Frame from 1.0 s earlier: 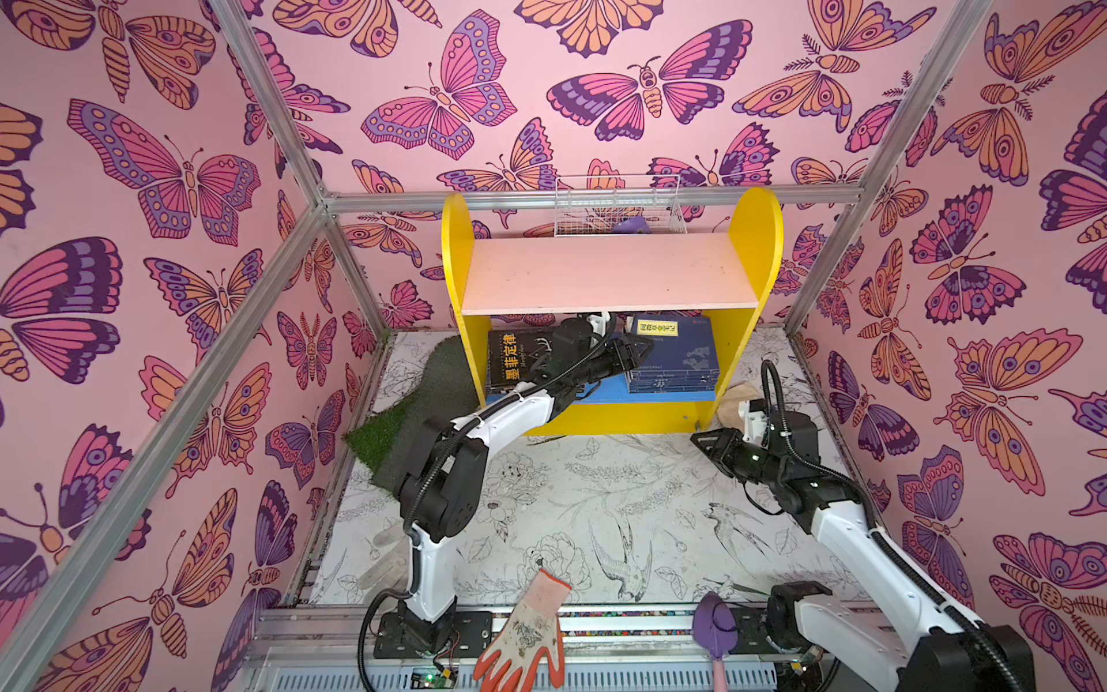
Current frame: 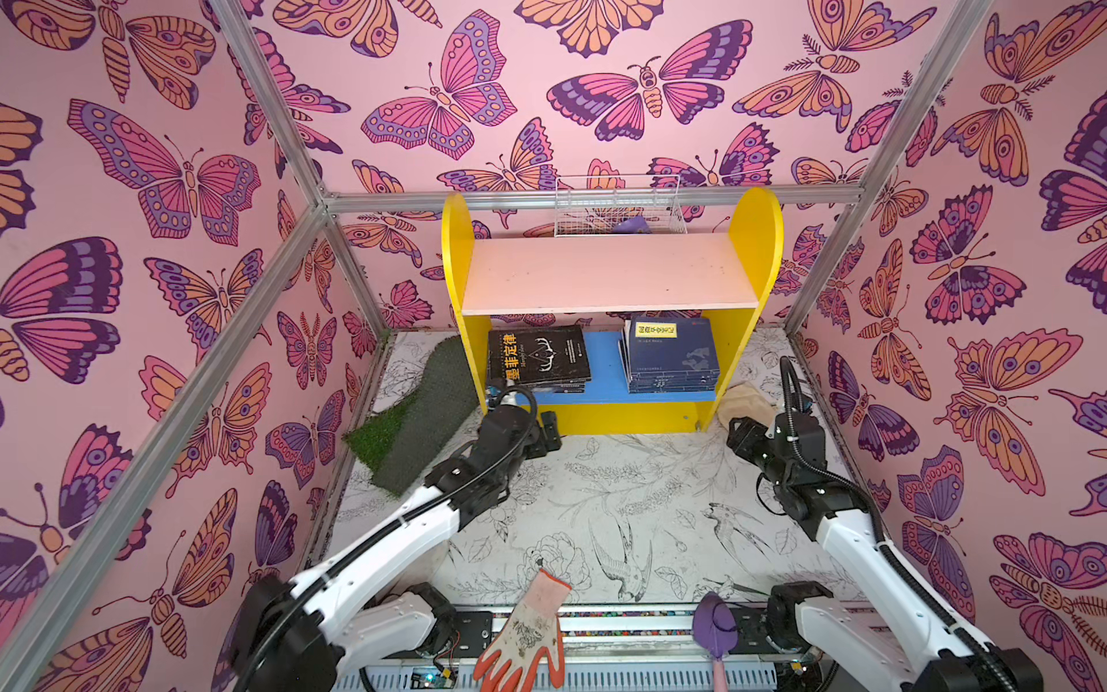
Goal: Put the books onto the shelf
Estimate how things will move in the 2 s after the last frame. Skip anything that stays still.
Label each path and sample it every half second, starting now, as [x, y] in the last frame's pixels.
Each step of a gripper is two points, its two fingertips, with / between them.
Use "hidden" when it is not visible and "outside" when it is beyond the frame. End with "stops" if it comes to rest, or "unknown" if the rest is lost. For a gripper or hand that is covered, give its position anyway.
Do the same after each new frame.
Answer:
left gripper: [557, 420]/[560, 443] [446, 420]/[459, 428] [431, 432]/[445, 432] stops

